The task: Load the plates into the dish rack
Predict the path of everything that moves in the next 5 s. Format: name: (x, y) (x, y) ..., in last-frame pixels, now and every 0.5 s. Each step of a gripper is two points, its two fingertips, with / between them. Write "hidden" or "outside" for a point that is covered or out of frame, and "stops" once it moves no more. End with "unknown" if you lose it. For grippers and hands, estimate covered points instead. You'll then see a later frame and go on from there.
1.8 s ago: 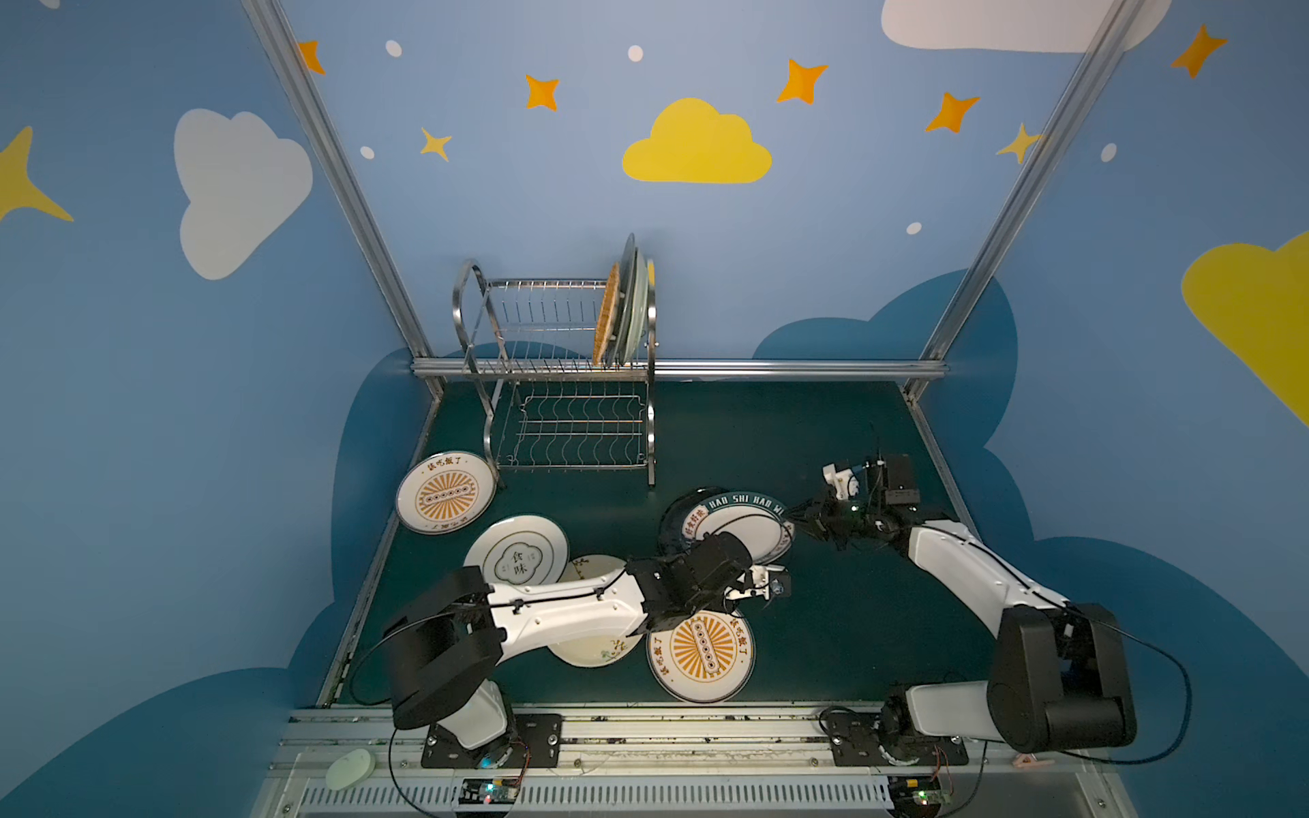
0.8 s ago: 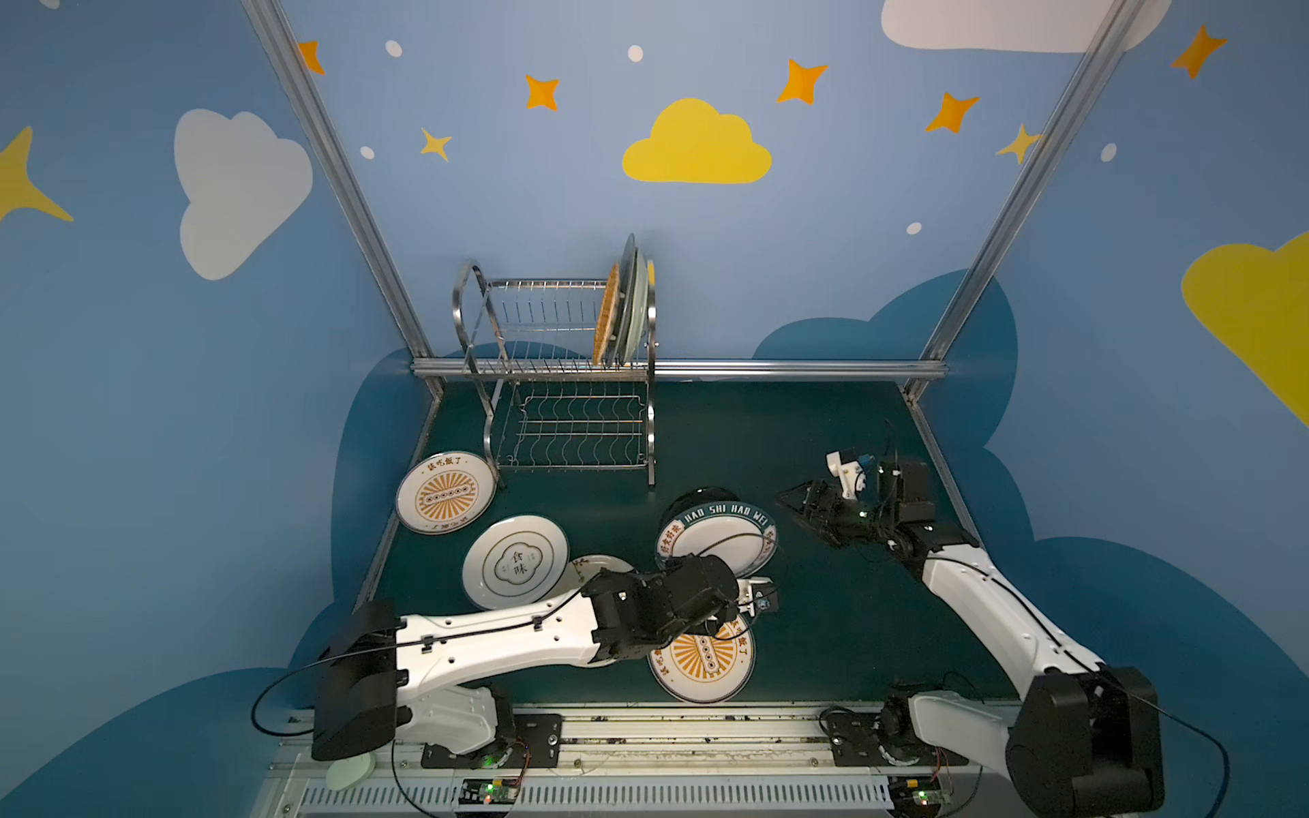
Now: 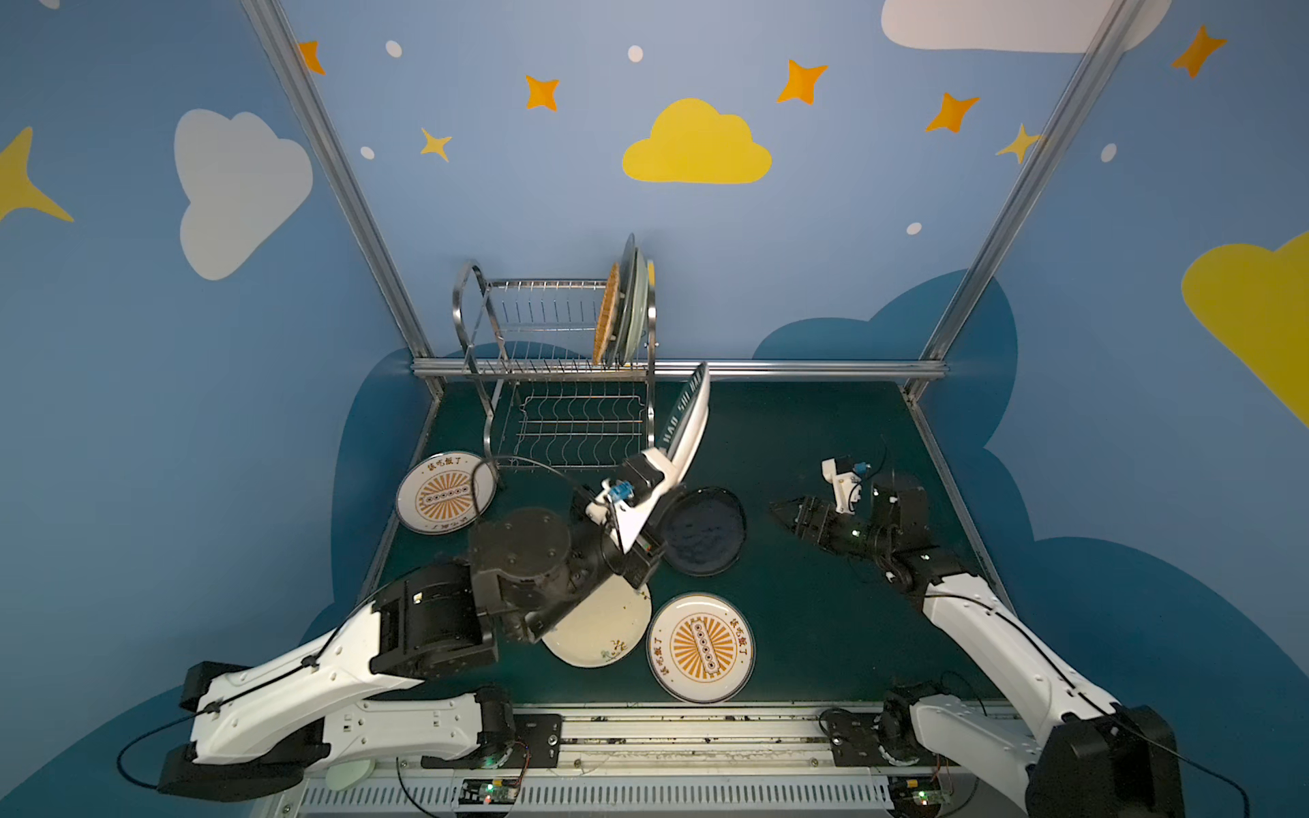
white plate with green lettered rim: (685, 425) (589, 308) (562, 277) (575, 276) (585, 283) (587, 294) (587, 299) stops
left gripper: (667, 462)/(675, 468) (587, 348)/(598, 348) (561, 301)/(574, 299) (573, 289)/(584, 287) (582, 294)/(593, 292) (584, 304)/(596, 303) (585, 308)/(598, 307) (587, 311)/(600, 310) (588, 308)/(605, 310) (585, 292)/(612, 298) (574, 278)/(605, 281)
right gripper: (771, 507)/(777, 524) (747, 526)/(753, 543) (754, 537)/(740, 562) (762, 541)/(735, 570) (761, 542)/(734, 571) (762, 543)/(735, 571) (765, 546)/(737, 571) (768, 548)/(739, 573) stops

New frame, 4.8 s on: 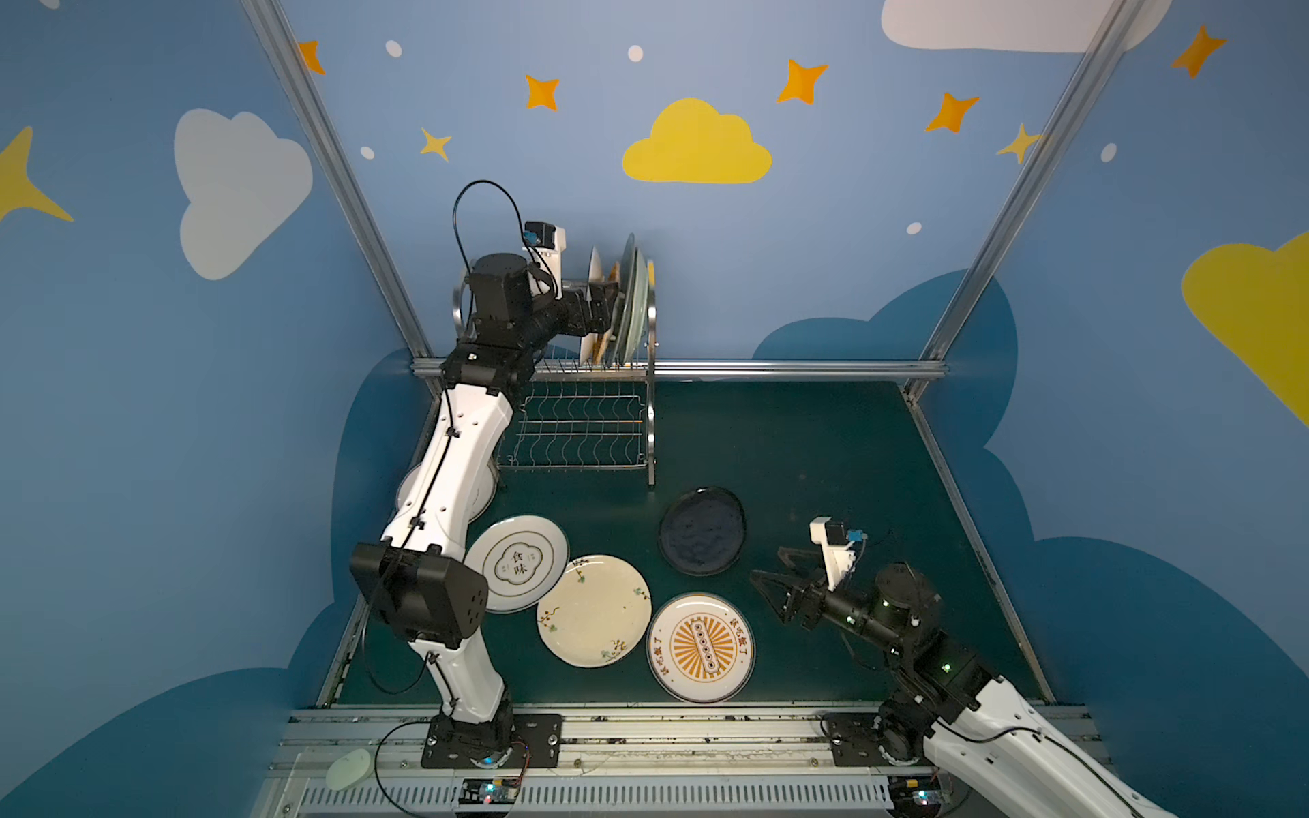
left gripper: (585, 284)/(618, 290) (558, 268)/(587, 268) (530, 362)/(560, 360) (538, 462)/(569, 464) (608, 500)/(624, 508) (655, 505)/(663, 519) (665, 509)/(670, 526) stops
right gripper: (777, 550)/(751, 575) (777, 548)/(747, 566) (742, 554)/(734, 571) (738, 536)/(736, 550) (732, 523)/(730, 537) (732, 526)/(730, 539) (733, 522)/(729, 536) (735, 523)/(731, 535) (740, 522)/(737, 533) stops

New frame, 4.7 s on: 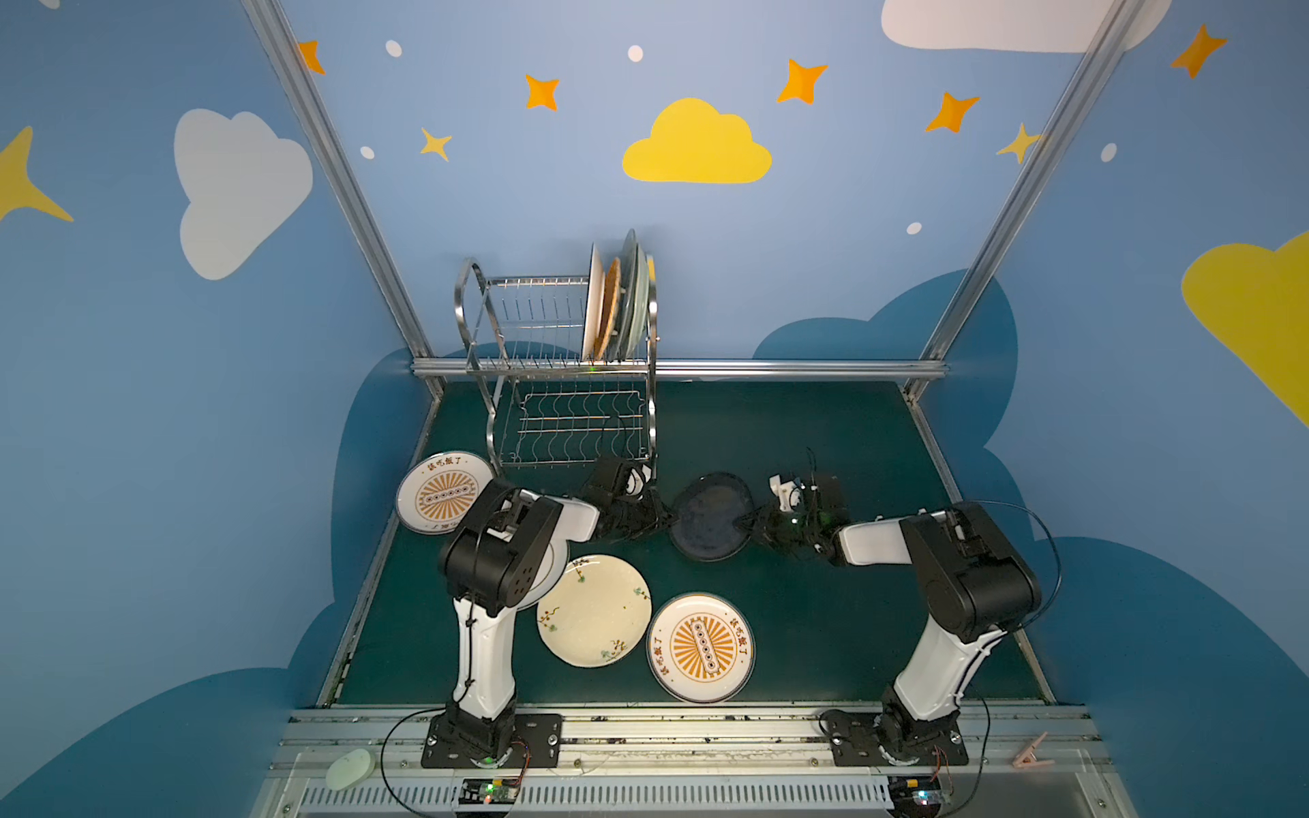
dark navy plate: (714, 517) (707, 524) (714, 526) (726, 515) (741, 507) (747, 504) (747, 505) (749, 506) (753, 513) (750, 517) (741, 515)
left gripper: (673, 509)/(675, 524) (666, 516)/(670, 530) (654, 489)/(657, 501) (677, 503)/(673, 534) (697, 525)/(709, 566) (715, 528)/(730, 569) (731, 522)/(740, 559) (740, 521)/(748, 555) (744, 530)/(751, 555) (739, 537)/(745, 553) (729, 538)/(735, 548)
right gripper: (747, 519)/(744, 530) (740, 523)/(738, 531) (749, 524)/(747, 532) (763, 513)/(763, 521) (775, 509)/(775, 517) (779, 508)/(779, 517) (779, 509)/(779, 517) (781, 510)/(781, 519) (786, 517)/(786, 526) (785, 513)/(786, 525) (778, 498)/(780, 516)

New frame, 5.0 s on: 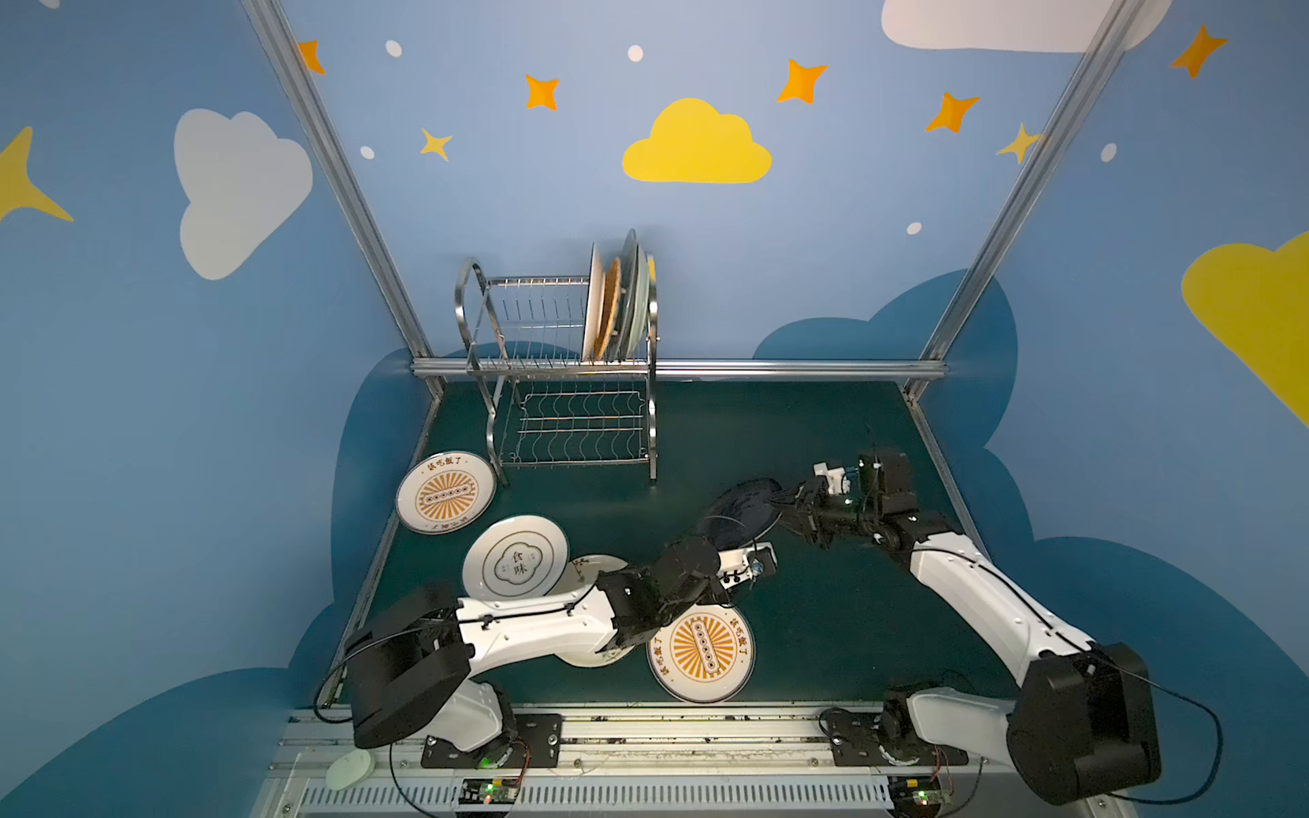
dark navy plate: (740, 515) (736, 514) (726, 521) (717, 513) (695, 487) (662, 451) (613, 384) (573, 320) (542, 290) (554, 299) (562, 299)
left gripper: (728, 538)/(734, 548) (724, 538)/(730, 547) (714, 546)/(720, 554) (703, 541)/(709, 549) (680, 517)/(688, 524) (647, 484)/(655, 490) (602, 421)/(612, 425) (567, 353)/(577, 353) (538, 305)/(550, 304) (550, 302)/(562, 300) (558, 301)/(570, 299)
right gripper: (777, 497)/(779, 515) (771, 480)/(776, 515) (768, 468)/(775, 504) (775, 461)/(786, 495) (784, 473)/(796, 504) (779, 489)/(793, 513) (755, 497)/(775, 515) (740, 503)/(760, 517) (728, 503)/(745, 516) (717, 505)/(734, 517) (711, 508)/(728, 519)

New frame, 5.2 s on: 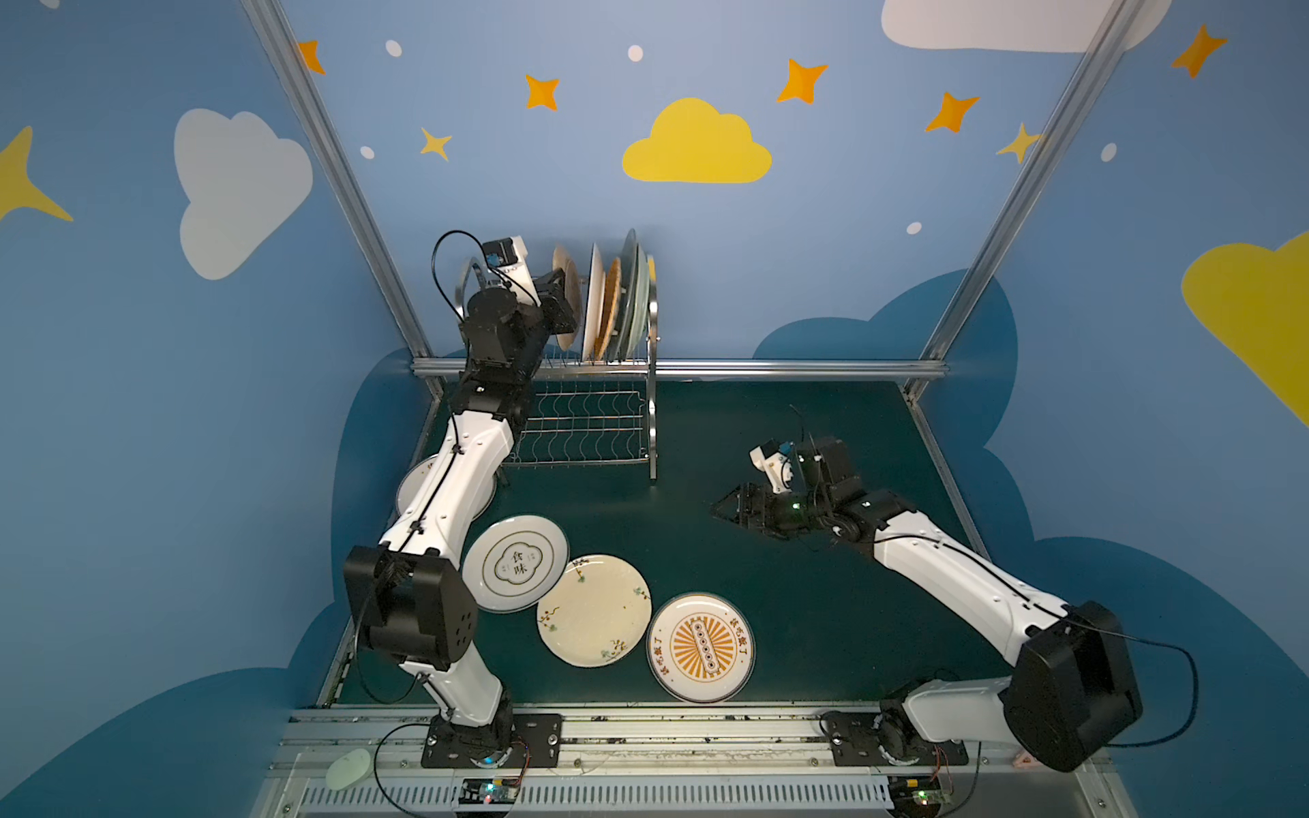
left gripper: (560, 301)/(573, 299) (567, 307)/(577, 307) (571, 311)/(581, 311) (569, 319)/(581, 319) (565, 304)/(581, 308) (561, 299)/(581, 301) (549, 288)/(580, 285) (534, 285)/(575, 277) (510, 334)/(556, 321) (509, 432)/(546, 423) (527, 494)/(559, 496)
right gripper: (710, 509)/(726, 519) (708, 511)/(724, 519) (708, 511)/(724, 519) (708, 511)/(724, 519) (708, 511)/(724, 519) (708, 511)/(724, 519) (707, 509)/(723, 518) (704, 503)/(720, 514) (690, 483)/(707, 494) (664, 455)/(678, 470) (651, 442)/(665, 456)

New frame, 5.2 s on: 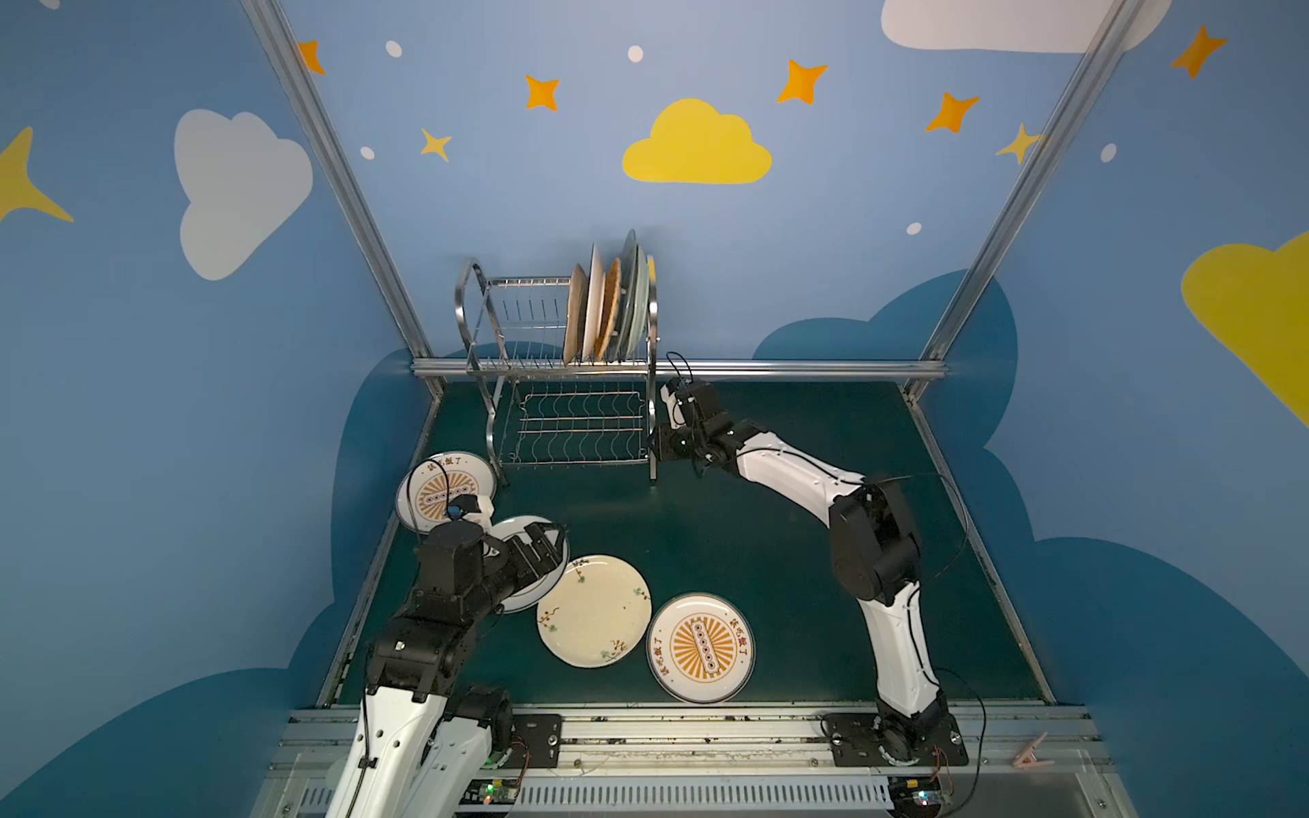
white plate with green lettered rim: (593, 303) (593, 303) (596, 303) (604, 304) (617, 311) (620, 313) (621, 313) (622, 313) (621, 313) (626, 313) (638, 313)
dark navy plate: (575, 313) (575, 313) (578, 313) (587, 315) (602, 321) (605, 323) (607, 323) (608, 323) (607, 323) (611, 323) (622, 323)
metal dish rack: (565, 370) (565, 370) (566, 370) (571, 373) (584, 384) (587, 387) (588, 387) (589, 387) (589, 387) (595, 385) (605, 382)
orange plate: (609, 309) (609, 309) (613, 309) (620, 310) (633, 316) (636, 317) (637, 317) (638, 317) (637, 317) (642, 318) (652, 319)
large grey-green plate: (628, 297) (628, 297) (631, 297) (639, 297) (650, 301) (652, 303) (654, 303) (654, 303) (654, 303) (659, 303) (671, 305)
yellow plate: (648, 305) (648, 305) (652, 305) (659, 305) (670, 308) (673, 309) (674, 309) (675, 309) (674, 309) (678, 309) (689, 311)
left gripper: (536, 524)/(565, 530) (534, 522)/(561, 528) (534, 521)/(560, 528) (534, 521)/(560, 528) (534, 521)/(560, 528) (524, 503)/(550, 512) (517, 473)/(544, 484) (515, 455)/(540, 463) (515, 457)/(533, 461) (522, 456)/(535, 458) (532, 452)/(544, 454)
right gripper: (644, 436)/(659, 450) (642, 439)/(657, 448) (644, 443)/(655, 448) (651, 445)/(661, 449) (667, 447)/(677, 452) (671, 448)/(681, 452) (672, 448)/(682, 452) (673, 448)/(683, 452) (673, 448)/(683, 452) (677, 449)/(687, 453) (685, 452)/(695, 456)

